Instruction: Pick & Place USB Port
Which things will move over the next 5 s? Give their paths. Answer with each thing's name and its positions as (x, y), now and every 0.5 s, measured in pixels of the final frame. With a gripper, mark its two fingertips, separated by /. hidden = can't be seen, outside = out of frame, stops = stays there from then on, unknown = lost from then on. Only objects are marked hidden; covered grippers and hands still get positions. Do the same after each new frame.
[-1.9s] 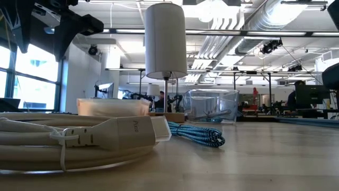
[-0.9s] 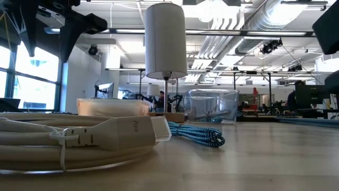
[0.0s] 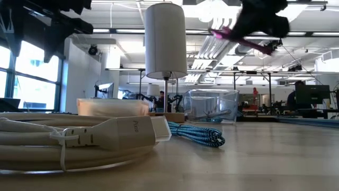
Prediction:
pink coiled cable: (241, 40) (222, 52) (222, 89) (220, 107) (218, 110) stops
robot's left gripper: (44, 61)/(15, 54) (46, 61)/(17, 54) (53, 62)/(25, 57) (61, 62)/(34, 59) (107, 54)/(81, 57) (141, 71)/(118, 73) (176, 75)/(155, 82) (184, 95)/(163, 102) (183, 126)/(162, 132) (167, 139)/(165, 139) (163, 79)/(162, 80)
robot's right gripper: (234, 41)/(234, 41) (217, 50)/(218, 50) (212, 73)/(217, 75) (204, 41)/(211, 49) outside outside outside outside outside outside outside

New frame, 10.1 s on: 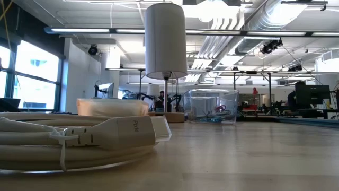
blue braided cable: hidden hidden (226, 5) (222, 30) (217, 60) (214, 102) (213, 111) stops
robot's left gripper: outside outside outside outside outside outside (140, 6)/(132, 5) (97, 21)/(85, 14) (85, 52)/(81, 42) (74, 81)/(70, 70) (72, 122)/(68, 117)
robot's right gripper: outside outside outside (203, 31)/(203, 31) (207, 58)/(208, 59) (204, 73)/(209, 76) (202, 55)/(208, 62) outside/(211, 8) outside outside outside

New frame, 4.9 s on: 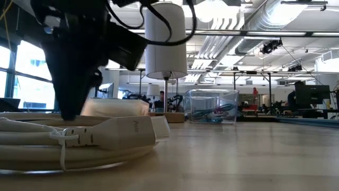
white coiled HDMI cable: (79, 142) (70, 130) (61, 119) (56, 98) (72, 68) (106, 49) (114, 62) (110, 76) (106, 84) (107, 89) (108, 94)
robot's left gripper: (67, 117)/(63, 112) (76, 125)/(73, 120) (70, 149)/(63, 151) (64, 144)/(62, 145) (91, 74)/(90, 74) (110, 51)/(110, 51) (114, 64)/(114, 64) (113, 76)/(113, 76) (111, 86)/(111, 86) (110, 86)/(109, 86) (100, 69)/(98, 68)

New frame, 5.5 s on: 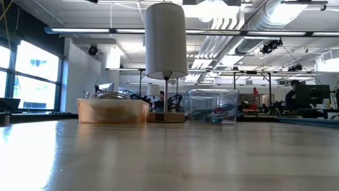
robot's left gripper: (99, 5)/(96, 3) outside outside outside (82, 13)/(82, 13) (88, 27)/(88, 27) (90, 47)/(90, 47) (91, 53)/(91, 53) stops
robot's right gripper: outside outside outside outside outside outside outside outside outside (271, 17)/(270, 17) (268, 29)/(268, 29)

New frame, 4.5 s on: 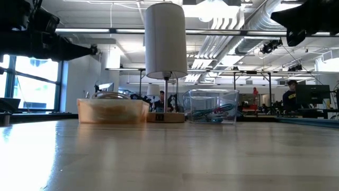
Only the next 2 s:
robot's right gripper: (271, 17)/(270, 17) (268, 29)/(268, 29) (265, 39)/(265, 39) (262, 47)/(262, 47) (260, 54)/(260, 54)

